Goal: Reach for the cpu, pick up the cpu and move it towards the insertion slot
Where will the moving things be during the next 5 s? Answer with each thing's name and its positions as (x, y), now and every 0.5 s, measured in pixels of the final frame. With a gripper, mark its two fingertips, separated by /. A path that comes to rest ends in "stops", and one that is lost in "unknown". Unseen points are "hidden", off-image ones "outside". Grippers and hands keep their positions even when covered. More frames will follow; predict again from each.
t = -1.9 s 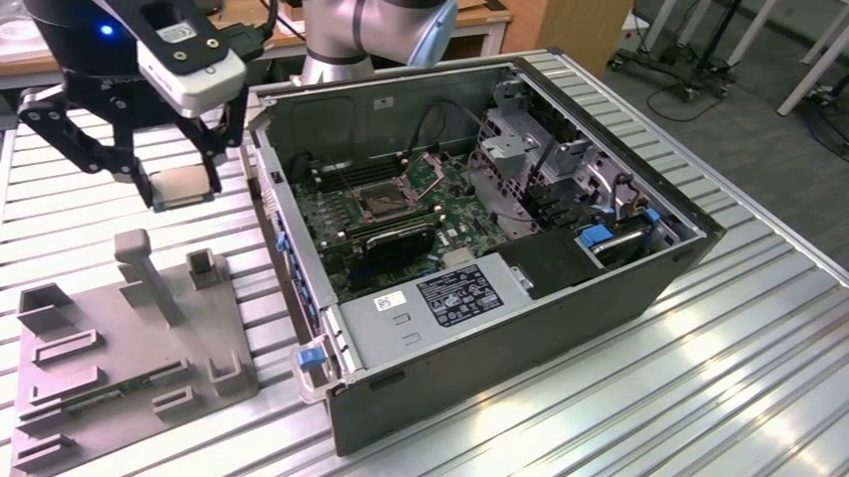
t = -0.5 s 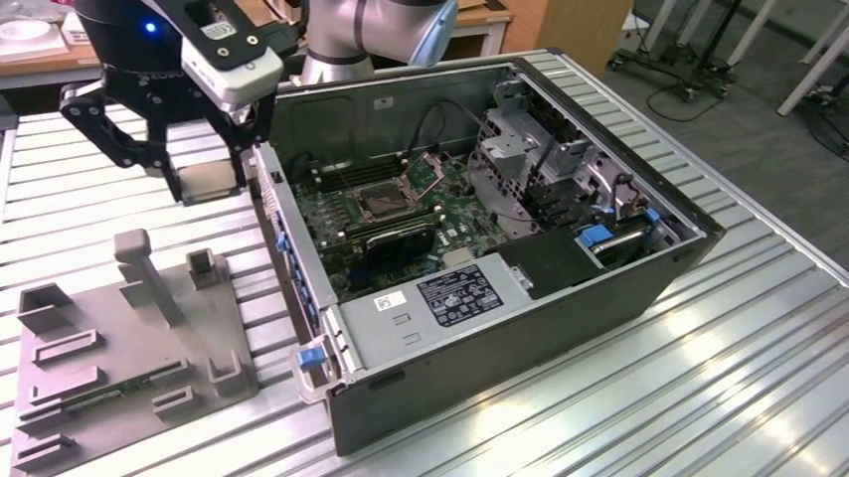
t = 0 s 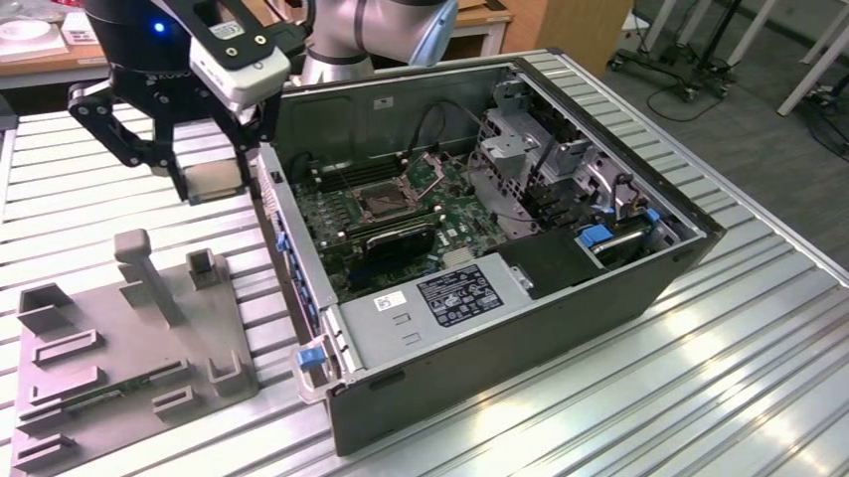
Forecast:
silver square CPU chip: (214, 180) (217, 179) (221, 179) (224, 179) (230, 178) (236, 176) (242, 175) (250, 174) (254, 174) stops
black two-finger gripper: (187, 199)/(248, 186) (191, 199)/(252, 185) (194, 198)/(255, 184) (198, 197)/(259, 183) (203, 196)/(263, 182) (209, 196)/(269, 181) (215, 194)/(275, 180) (224, 192)/(282, 178) (227, 191)/(286, 178) stops

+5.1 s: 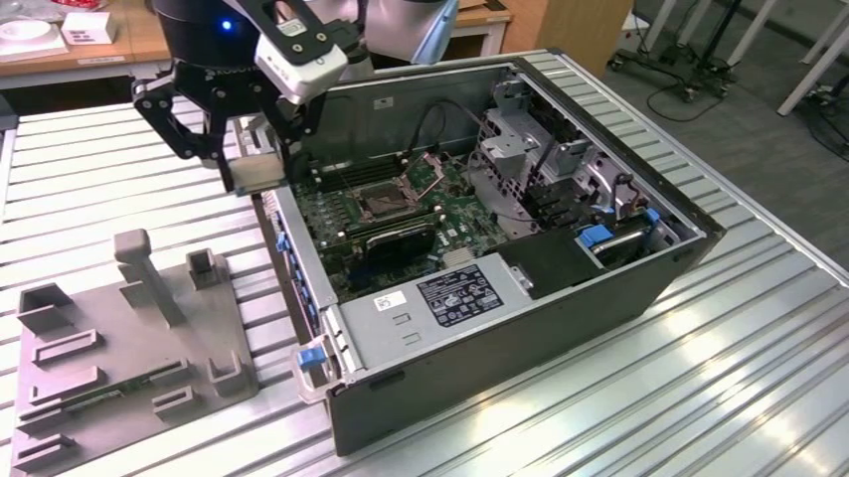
silver square CPU chip: (257, 172) (260, 171) (264, 170) (268, 168) (273, 167) (279, 165) (283, 163) (288, 162) (292, 160) (296, 159) (302, 157)
black two-finger gripper: (231, 189)/(289, 176) (235, 189)/(292, 175) (239, 187)/(296, 174) (243, 186)/(300, 172) (247, 184)/(305, 171) (253, 182)/(310, 169) (258, 180)/(315, 167) (263, 178)/(319, 166) (267, 176)/(323, 164) (272, 175)/(327, 162) (278, 173)/(332, 160)

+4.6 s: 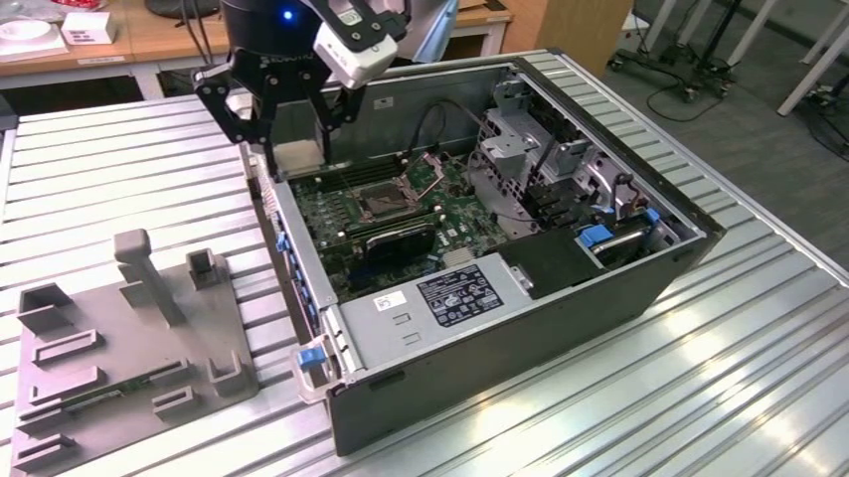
silver square CPU chip: (297, 159) (303, 157) (308, 155) (314, 153) (319, 150) (324, 148) (328, 145) (333, 143) (337, 141) (340, 139) (343, 138)
black two-finger gripper: (273, 175)/(328, 162) (279, 172)/(333, 160) (285, 171)/(337, 158) (291, 168)/(342, 156) (297, 166)/(347, 154) (302, 163)/(351, 152) (307, 160)/(356, 149) (312, 158)/(361, 147) (316, 156)/(365, 145) stops

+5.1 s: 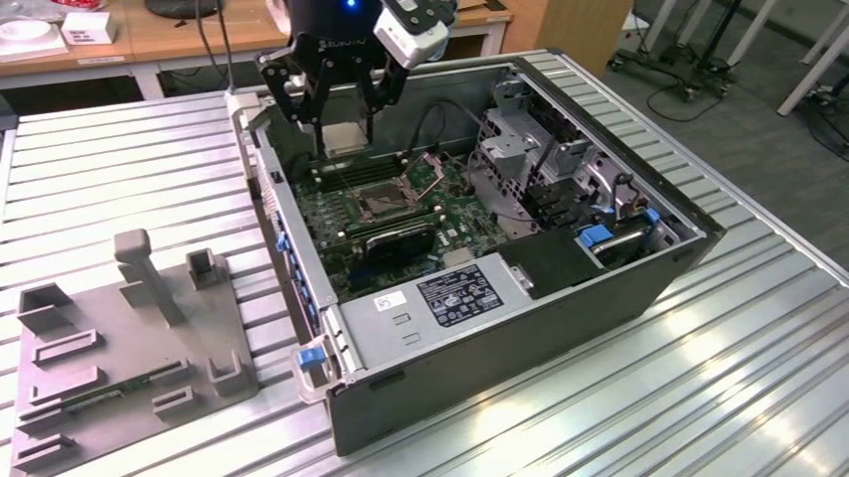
silver square CPU chip: (344, 138) (346, 138) (347, 136) (349, 135) (352, 134) (354, 133) (356, 132) (359, 131) (361, 130) stops
black two-finger gripper: (321, 152)/(370, 142) (323, 151)/(372, 141) (325, 151)/(374, 140) (328, 150)/(375, 139) (329, 148)/(377, 138) (331, 147)/(379, 137) (334, 146)/(381, 136) (336, 144)/(384, 135) (339, 142)/(386, 133) stops

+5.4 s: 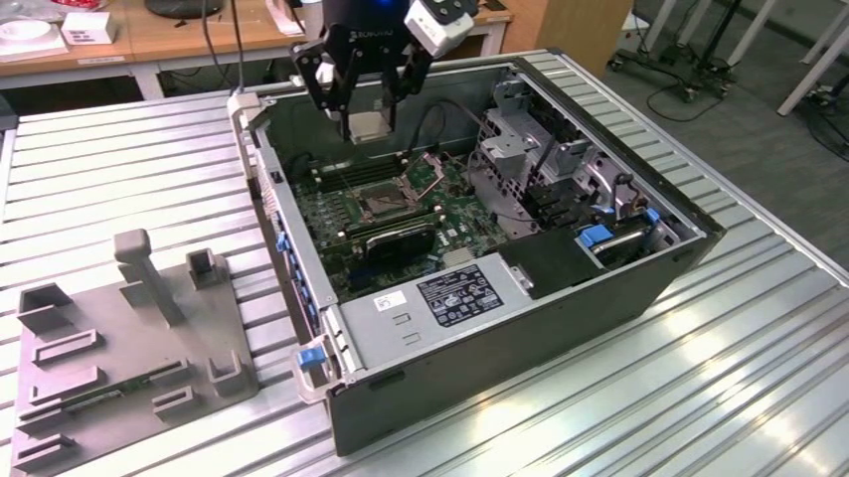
silver square CPU chip: (367, 126) (370, 123) (372, 121) (375, 119) (377, 116) (379, 113) (381, 111) (384, 109) (387, 107) stops
black two-finger gripper: (346, 138)/(393, 129) (349, 135)/(395, 126) (351, 133)/(397, 124) (354, 130)/(399, 121) (356, 128)/(401, 119) (359, 125)/(403, 116) (361, 123)/(405, 114) (364, 121)/(407, 111) (367, 118)/(409, 109) stops

